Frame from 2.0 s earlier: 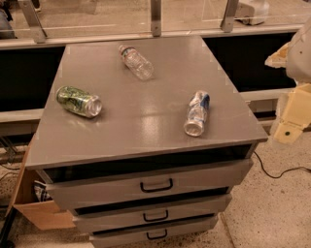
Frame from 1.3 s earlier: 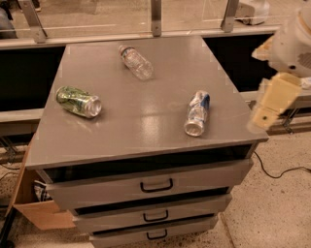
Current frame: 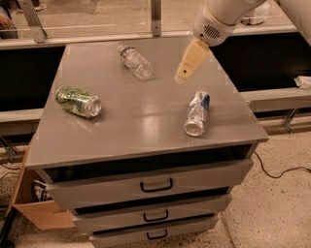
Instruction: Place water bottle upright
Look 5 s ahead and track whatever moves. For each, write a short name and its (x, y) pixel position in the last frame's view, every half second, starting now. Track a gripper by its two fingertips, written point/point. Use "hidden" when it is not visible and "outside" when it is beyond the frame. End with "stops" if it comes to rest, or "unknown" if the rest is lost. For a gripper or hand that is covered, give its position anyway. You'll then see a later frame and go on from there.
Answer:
clear plastic water bottle: (137, 63) (137, 63) (137, 63) (137, 63) (137, 63) (137, 63) (137, 63) (137, 61) (138, 59) (140, 53) (143, 40)
robot gripper with yellow fingers: (179, 81)/(194, 33) (154, 72)/(175, 32) (129, 63)/(156, 31) (120, 59)/(148, 31) (111, 55)/(139, 31) (106, 54)/(134, 34) (106, 61)/(135, 41) (113, 61)/(136, 44) (120, 61)/(137, 47) (126, 56)/(139, 45) (130, 41)/(143, 30)

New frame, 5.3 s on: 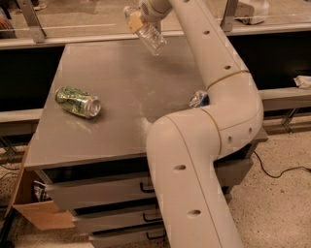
clear plastic water bottle: (146, 31) (155, 22) (169, 17) (178, 26) (188, 34) (194, 41) (195, 41) (198, 39) (207, 35) (214, 35) (214, 41)
robot gripper with yellow fingers: (133, 31)/(145, 21) (141, 20)/(153, 10) (154, 16)/(164, 5) (165, 26)/(175, 14) (177, 35)/(186, 22) (184, 42)/(195, 30) (185, 42)/(196, 31) (189, 40)/(201, 29) (199, 36)/(213, 27) (207, 35)/(222, 27) (208, 38)/(223, 32)

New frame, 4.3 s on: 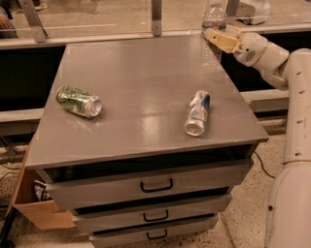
clear plastic water bottle: (213, 33) (214, 39) (217, 42) (219, 44) (216, 47) (213, 50) (212, 52) stops
robot gripper with yellow fingers: (206, 33)/(221, 26) (207, 37)/(223, 30) (211, 39)/(226, 33) (214, 41)/(228, 36) (211, 44)/(225, 38) (209, 48)/(222, 40) (208, 52)/(221, 42) (211, 61)/(220, 42) (222, 67)/(227, 39) (234, 67)/(235, 36) (246, 67)/(243, 33)

